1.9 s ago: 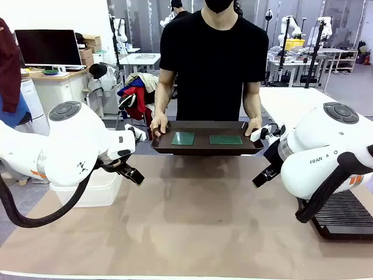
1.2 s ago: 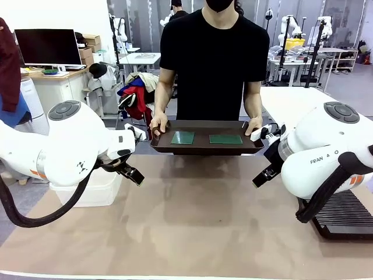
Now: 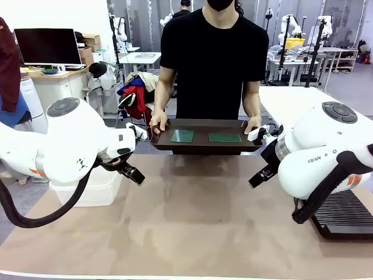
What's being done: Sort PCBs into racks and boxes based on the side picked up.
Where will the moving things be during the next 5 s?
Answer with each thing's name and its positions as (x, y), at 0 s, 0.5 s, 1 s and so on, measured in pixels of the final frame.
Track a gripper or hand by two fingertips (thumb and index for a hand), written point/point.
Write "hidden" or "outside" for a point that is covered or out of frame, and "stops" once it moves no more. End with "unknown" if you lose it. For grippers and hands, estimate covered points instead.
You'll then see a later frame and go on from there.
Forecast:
green circuit board: (182, 136) (182, 135) (183, 135) (183, 135) (183, 135) (182, 135) (181, 135) (181, 135) (181, 135) (173, 129) (153, 116)
hand on the left: (163, 130)/(157, 133) (163, 130)/(157, 133) (163, 129)/(157, 133) (163, 129)/(157, 132) (163, 129)/(157, 132) (162, 129)/(156, 132) (162, 129)/(156, 132) (162, 129)/(156, 132) (180, 129)/(162, 134) (181, 124)/(160, 130) (156, 111)/(146, 118)
robot's left gripper: (142, 184)/(124, 172) (142, 174)/(128, 161) (114, 147)/(106, 133) (103, 137)/(94, 124) (105, 134)/(96, 124) (106, 123)/(99, 115) (106, 120)/(96, 111) stops
robot's right gripper: (270, 174)/(252, 185) (268, 166)/(252, 176) (292, 126)/(281, 134) (315, 106)/(303, 113) (318, 107)/(309, 114) (331, 112)/(327, 119) stops

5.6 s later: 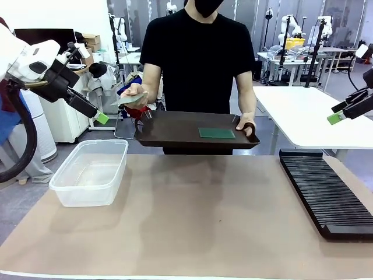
green circuit board: (128, 99) (128, 97) (126, 102) (131, 108) (124, 107) (131, 106) (138, 107) (140, 106) (140, 105) stops
green circuit board: (217, 133) (215, 131) (214, 129) (220, 129) (216, 131) (216, 133) (222, 135) (224, 136) stops
dark brown tray: (197, 130) (196, 130) (195, 128) (201, 129) (196, 130) (196, 132) (202, 133) (205, 134) stops
hand on the left: (126, 95)/(129, 104) (121, 94)/(128, 104) (119, 97)/(128, 108) (123, 101)/(134, 114) (118, 99)/(131, 111) (123, 98)/(134, 111) (129, 98)/(140, 111) (132, 98)/(143, 110) (132, 96)/(143, 109) stops
hand on the right: (237, 129)/(248, 135) (234, 125)/(244, 130) (234, 123)/(244, 128) (238, 123)/(249, 128) (234, 125)/(244, 131) (236, 127)/(245, 133) (242, 130)/(251, 136) (244, 131)/(253, 137) (244, 131)/(254, 138) stops
robot's left gripper: (106, 121)/(97, 112) (106, 121)/(97, 112) (106, 121)/(97, 112) (106, 121)/(97, 112) (106, 121)/(97, 112) (106, 121)/(97, 112) (106, 121)/(97, 111) (107, 105)/(96, 107) (114, 95)/(108, 111) (117, 99)/(109, 116) (125, 95)/(122, 117)

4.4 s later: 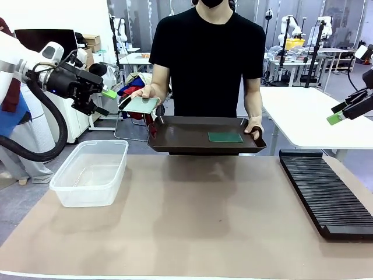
green circuit board: (140, 105) (140, 103) (139, 102) (139, 102) (139, 101) (137, 101) (135, 99) stops
hand on the left: (132, 96)/(143, 109) (132, 95)/(143, 107) (132, 94)/(143, 106) (132, 93)/(143, 106) (133, 93)/(143, 106) (130, 91)/(143, 105) (129, 89)/(144, 103) (128, 86)/(144, 101) (128, 86)/(144, 101) (128, 86)/(144, 101) (133, 95)/(146, 108)
robot's left gripper: (115, 97)/(108, 113) (124, 99)/(120, 120) (126, 89)/(125, 114) (132, 89)/(130, 116) (136, 100)/(135, 110) (135, 101)/(134, 105) (134, 100)/(134, 101) stops

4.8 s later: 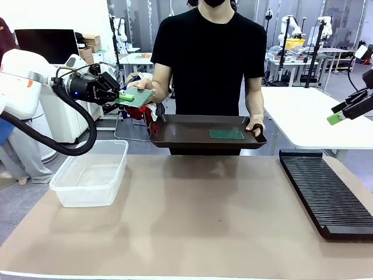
green circuit board: (134, 97) (134, 97) (134, 97) (133, 98) (117, 116) (102, 138) (95, 156) (96, 166) (99, 169) (100, 174) (101, 178)
green circuit board: (227, 134) (226, 136) (226, 137) (232, 133) stops
dark brown tray: (207, 132) (207, 133) (206, 135) (213, 130) stops
hand on the left: (128, 86)/(144, 101) (141, 107)/(149, 118) (155, 128)/(154, 134) (164, 125)/(162, 131) (166, 123)/(164, 128) stops
hand on the right: (247, 129)/(256, 135) (247, 131)/(255, 137) (246, 132)/(255, 138) (253, 127)/(262, 134) stops
robot's left gripper: (133, 99)/(133, 99) (133, 99)/(133, 99) (133, 99)/(133, 99) (133, 99)/(133, 99) (120, 115)/(119, 115) (101, 143)/(100, 144) (93, 162)/(92, 163) (96, 169)/(95, 170) (101, 173)/(100, 173) (102, 174)/(95, 178) (100, 163)/(84, 171)

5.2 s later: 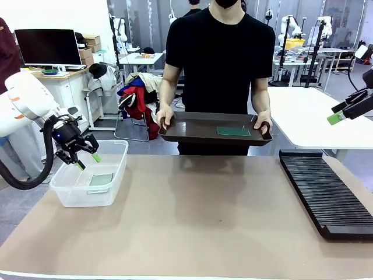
green circuit board: (234, 131) (235, 131) (236, 131) (236, 131) (235, 131) (235, 130) (235, 131) (235, 127) (235, 127) (234, 121) (233, 94)
hand on the right: (255, 128)/(263, 134) (256, 127)/(264, 133) (257, 127)/(264, 133) (257, 127)/(264, 133) (257, 126)/(264, 132) (257, 126)/(265, 132) (255, 126)/(264, 133) (238, 119)/(246, 129) (236, 120)/(236, 131) (239, 115)/(235, 121) (240, 88)/(235, 93)
robot's left gripper: (99, 159)/(81, 169) (99, 153)/(80, 163) (100, 156)/(80, 165) (98, 148)/(80, 156) (92, 129)/(84, 130) (102, 108)/(100, 106) (106, 108)/(105, 105) (106, 108)/(105, 105) (105, 104)/(102, 101) stops

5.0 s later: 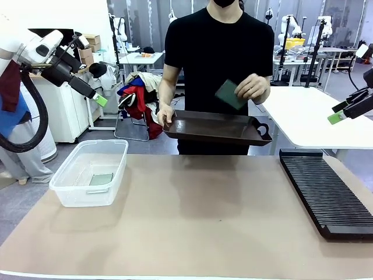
green circuit board: (233, 94) (284, 78) (287, 94) (287, 105) (287, 108) (291, 110) (290, 112) (289, 113) (289, 113) stops
dark brown tray: (217, 128) (213, 129) (198, 129) (189, 130) (193, 131) (199, 130) (202, 132) (204, 133) stops
hand on the left: (169, 123)/(167, 127) (167, 123)/(164, 127) (153, 121)/(149, 124) (146, 121)/(141, 124) (150, 122)/(145, 125) (156, 122)/(152, 125) (158, 124)/(154, 127) (159, 125)/(155, 129) stops
hand on the right: (240, 88)/(235, 93) (282, 72)/(299, 88) (284, 89)/(295, 100) (283, 101)/(291, 108) (283, 104)/(290, 110) (286, 106)/(294, 111) (284, 108)/(293, 111) (283, 109)/(292, 111) (283, 109)/(292, 112) stops
robot's right gripper: (334, 112)/(330, 121) (334, 112)/(330, 121) (334, 112)/(330, 121) (334, 112)/(330, 121) (334, 112)/(330, 121) (334, 112)/(330, 121) (333, 114)/(329, 122) (336, 119)/(331, 113) (330, 126)/(323, 111) (324, 124)/(317, 108) (309, 124)/(307, 105)

